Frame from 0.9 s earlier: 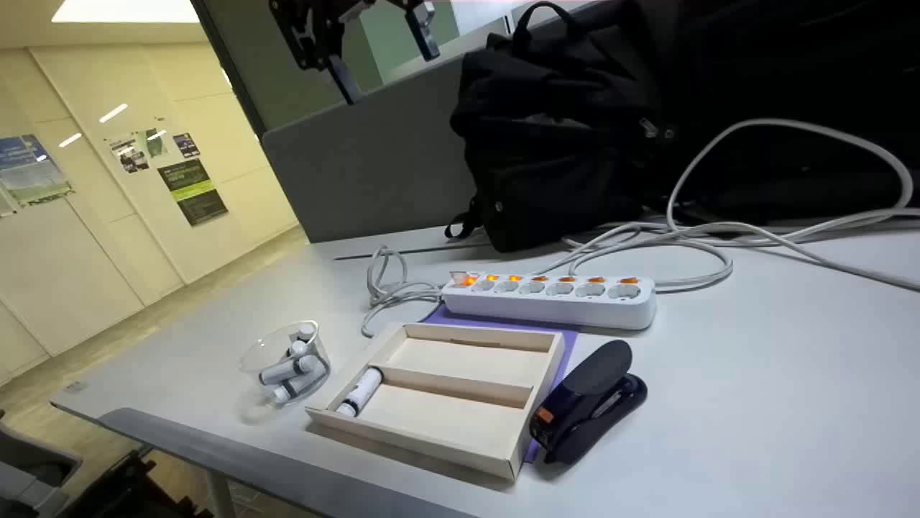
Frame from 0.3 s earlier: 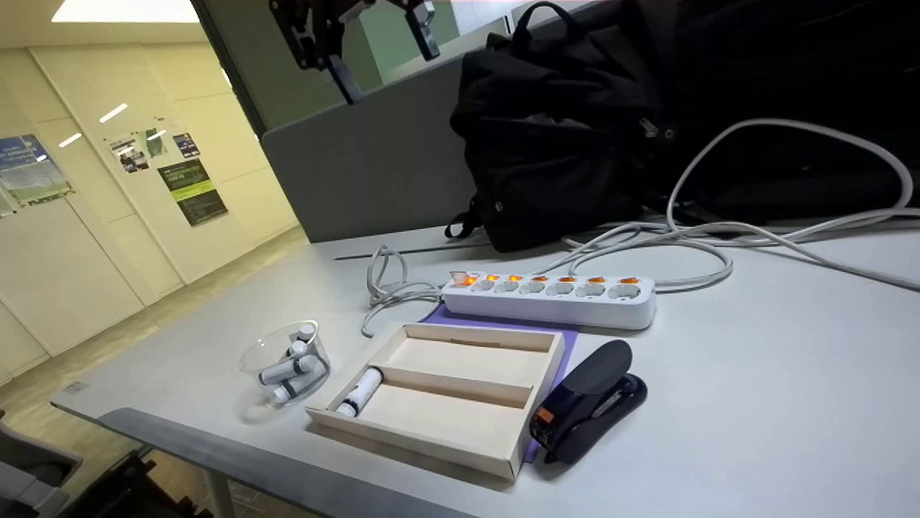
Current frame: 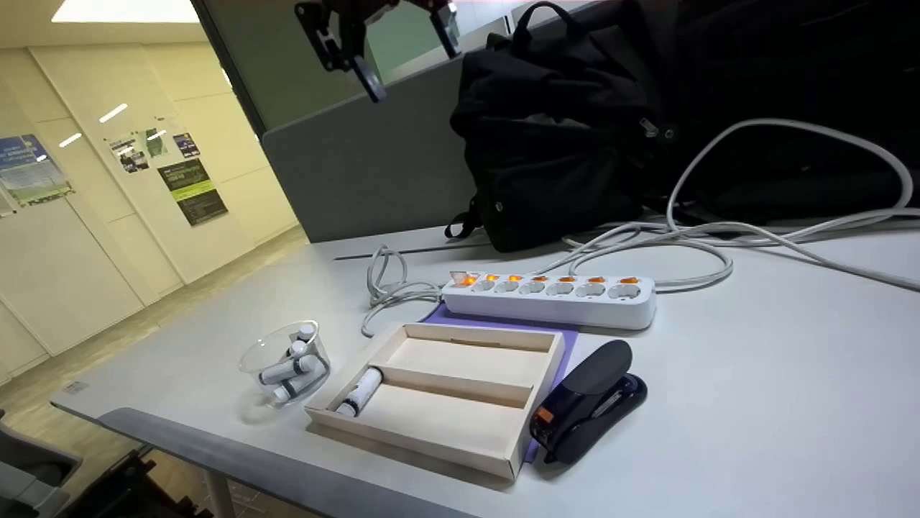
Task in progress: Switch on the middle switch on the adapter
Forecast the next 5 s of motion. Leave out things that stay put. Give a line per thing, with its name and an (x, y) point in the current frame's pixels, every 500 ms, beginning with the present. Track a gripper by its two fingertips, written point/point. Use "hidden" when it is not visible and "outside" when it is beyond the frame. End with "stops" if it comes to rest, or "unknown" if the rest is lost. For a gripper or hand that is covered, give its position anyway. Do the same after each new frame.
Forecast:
gripper: (456, 55)/(386, 97) (534, 133)/(495, 154) (536, 212)/(531, 214) (535, 225)/(534, 225) (538, 245)/(538, 246) (538, 266)/(537, 266) (545, 275)/(544, 275) stops

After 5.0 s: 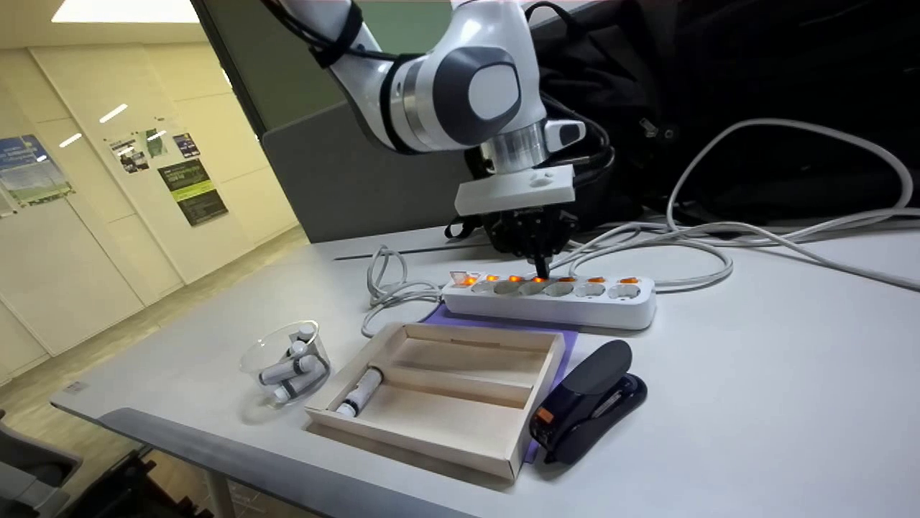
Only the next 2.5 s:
gripper: (546, 277)/(546, 277) (547, 278)/(547, 278) (547, 278)/(547, 278) (556, 272)/(556, 272) (554, 212)/(552, 212) (559, 176)/(523, 181)

